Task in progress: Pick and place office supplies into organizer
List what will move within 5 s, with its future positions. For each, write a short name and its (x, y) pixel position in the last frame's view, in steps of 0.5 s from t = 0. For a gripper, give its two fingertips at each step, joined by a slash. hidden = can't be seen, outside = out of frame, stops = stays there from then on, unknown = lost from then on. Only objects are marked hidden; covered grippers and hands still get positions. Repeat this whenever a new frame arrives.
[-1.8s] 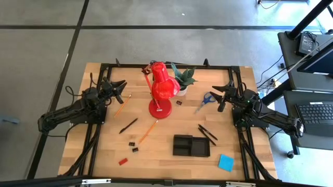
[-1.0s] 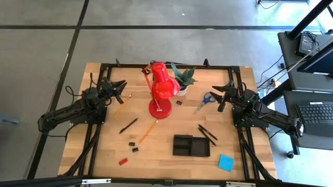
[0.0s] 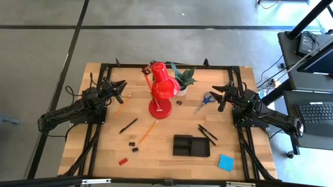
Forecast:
robot's right gripper: (210, 92)/(212, 87) (210, 92)/(212, 87) (211, 90)/(214, 85) (209, 92)/(211, 87) (208, 115)/(210, 110) (204, 125)/(206, 120) (203, 128)/(205, 123) (202, 129)/(204, 124) (202, 130)/(205, 125) (204, 127)/(205, 125) (204, 126)/(204, 125)

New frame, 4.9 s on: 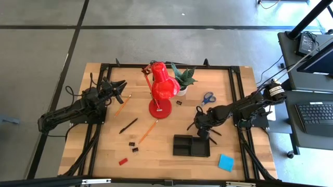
black pen: (211, 130) (204, 123) (196, 121) (186, 135) (183, 141) (182, 143) (182, 143) (182, 141) stops
robot's right gripper: (204, 126)/(205, 125) (200, 123)/(201, 122) (186, 114)/(187, 112) (179, 134)/(179, 132) (175, 140)/(174, 138) (174, 142)/(174, 140) (176, 143)/(176, 141) (177, 142)/(177, 139) (178, 139)/(178, 136) (199, 127)/(200, 122) (200, 127)/(203, 120)

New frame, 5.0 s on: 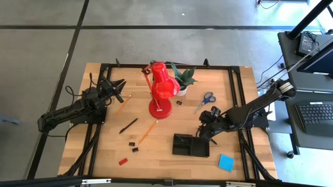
robot's right gripper: (200, 127)/(203, 120) (202, 130)/(205, 125) (202, 130)/(205, 127) (202, 132)/(205, 129) (201, 132)/(204, 129) (198, 135)/(201, 131) (199, 137)/(201, 133) (200, 136)/(203, 132) (202, 134)/(204, 129) (203, 129)/(205, 125) (204, 125)/(207, 121)

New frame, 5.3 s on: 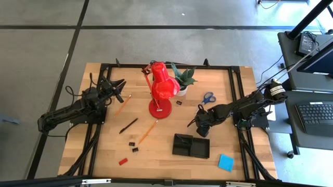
black pen: hidden (214, 126) (214, 127) (212, 127) (205, 123) (194, 119) (189, 130) (185, 138) stops
robot's right gripper: (204, 125)/(207, 121) (206, 124)/(207, 121) (206, 123)/(207, 122) (205, 123)/(206, 122) (198, 119)/(198, 118) (182, 114)/(183, 113) (175, 128)/(175, 126) (178, 132)/(178, 131) (179, 137)/(179, 136) (178, 139)/(179, 137) (179, 142)/(179, 137)

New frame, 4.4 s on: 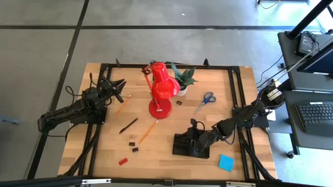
robot's right gripper: (178, 138)/(179, 137) (179, 140)/(179, 136) (187, 137)/(187, 130) (201, 109)/(203, 104) (207, 100)/(208, 95) (210, 98)/(209, 93) (213, 98)/(211, 93) (213, 100)/(211, 95) (213, 99)/(212, 97) (212, 101)/(211, 99) (211, 104)/(211, 104)

